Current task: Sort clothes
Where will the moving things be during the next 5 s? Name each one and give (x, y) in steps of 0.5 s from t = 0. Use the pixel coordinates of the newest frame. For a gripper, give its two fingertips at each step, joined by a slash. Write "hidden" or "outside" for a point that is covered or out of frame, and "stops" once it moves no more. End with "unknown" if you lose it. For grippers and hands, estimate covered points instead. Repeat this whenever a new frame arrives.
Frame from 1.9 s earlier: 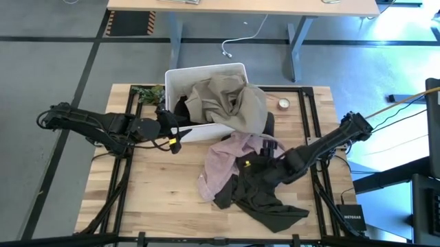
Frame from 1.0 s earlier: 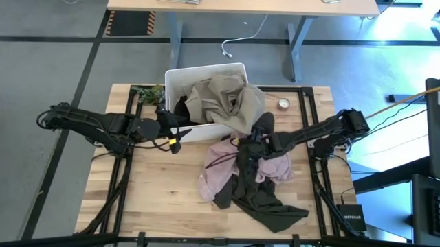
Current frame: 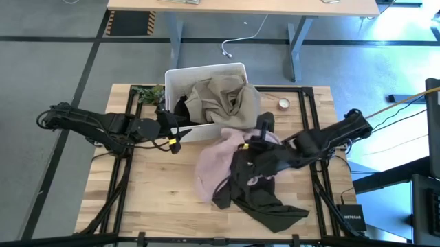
pink garment: (230, 161) (226, 139) (222, 117) (220, 106) (220, 103) (220, 103) (220, 103) (219, 102) stops
robot's right gripper: (239, 141)/(239, 141) (235, 64)/(235, 64) (218, 50)/(219, 50) (227, 86)/(232, 77) (249, 135)/(253, 126) (231, 137)/(235, 129) (214, 100)/(220, 91) (214, 155)/(214, 145) (206, 109)/(209, 100) (221, 124)/(223, 114) (237, 152)/(238, 144)

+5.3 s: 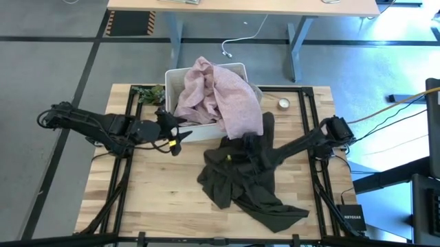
pink garment: (220, 99) (217, 96) (212, 93) stops
dark green garment: (247, 176) (247, 176) (247, 176) (247, 176) (247, 176) (247, 176) (247, 176) (250, 170) (247, 167) (248, 175) (242, 153)
robot's right gripper: (239, 146)/(240, 138) (233, 124)/(235, 117) (218, 106)/(222, 98) (220, 109)/(225, 101) (238, 174)/(238, 163) (238, 186)/(239, 176) (234, 190)/(236, 174) (241, 166)/(244, 153) (236, 164)/(239, 157) (236, 169)/(237, 166) (234, 159)/(235, 156)

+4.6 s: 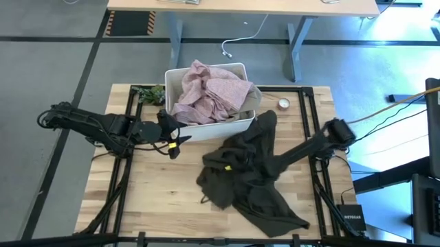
dark green garment: (249, 177) (240, 146) (231, 116) (226, 104) (227, 111) (227, 112) (226, 112) (222, 113) (220, 113) (223, 113) (227, 112)
robot's right gripper: (236, 172)/(236, 169) (233, 151)/(234, 147) (258, 32)/(262, 28) (212, 73)/(219, 65) (237, 99)/(246, 83) (252, 140)/(258, 125) (262, 132)/(268, 120) (244, 160)/(246, 148) (235, 150)/(237, 143) (220, 128)/(220, 128) (235, 37)/(235, 37)

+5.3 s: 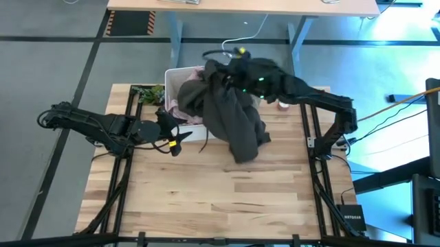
dark green garment: (226, 109) (225, 110) (224, 110) (224, 110) (224, 110) (224, 110) (222, 113) (216, 103) (210, 91) stops
robot's right gripper: (212, 70)/(213, 68) (239, 104)/(243, 94) (257, 138)/(262, 128) (261, 148)/(266, 141) (253, 142)/(259, 133) (251, 144)/(255, 138) (239, 156)/(239, 154) (221, 127)/(222, 124) (217, 91)/(219, 89) (215, 104)/(220, 98) (220, 100)/(227, 87)

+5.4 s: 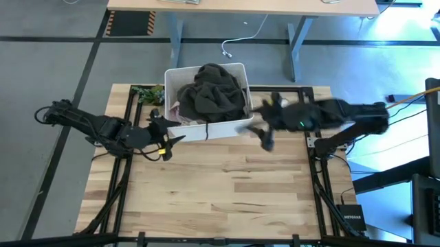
robot's left gripper: (182, 124)/(186, 136) (178, 128)/(180, 140) (177, 139)/(177, 150) (171, 141)/(171, 152) (170, 139)/(169, 150) (171, 135)/(170, 145) (170, 129)/(171, 139) stops
robot's right gripper: (244, 126)/(248, 110) (259, 143)/(260, 129) (263, 158)/(261, 145) (266, 154)/(264, 142) (270, 155)/(267, 143) (269, 153)/(267, 141) (273, 149)/(271, 137) stops

